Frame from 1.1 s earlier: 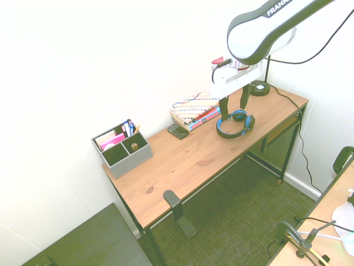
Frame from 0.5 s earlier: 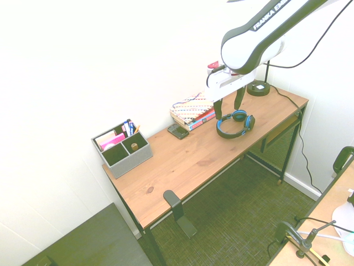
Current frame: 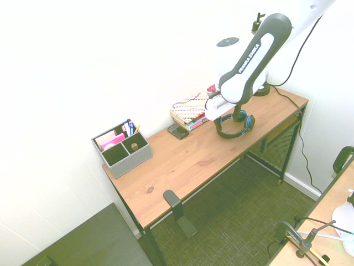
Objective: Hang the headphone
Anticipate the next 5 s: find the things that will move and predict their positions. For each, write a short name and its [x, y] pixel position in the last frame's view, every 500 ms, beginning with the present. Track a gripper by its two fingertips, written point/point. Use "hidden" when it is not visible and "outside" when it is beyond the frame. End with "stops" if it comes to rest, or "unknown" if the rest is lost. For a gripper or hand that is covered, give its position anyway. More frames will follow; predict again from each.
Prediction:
black and blue headphones: [236, 124] [236, 124] [236, 124] [236, 124] [237, 123] [238, 117] [238, 99] [234, 134] [219, 191] [202, 224] [199, 230]
robot gripper: [220, 131]/[235, 121] [216, 133]/[231, 124] [213, 135]/[228, 127] [216, 135]/[226, 130] [220, 134]/[224, 132] [224, 128]/[227, 126] [225, 107]/[229, 105] [218, 147]/[222, 145] [203, 202]/[207, 200] [187, 232]/[190, 229] [183, 235]/[186, 233]

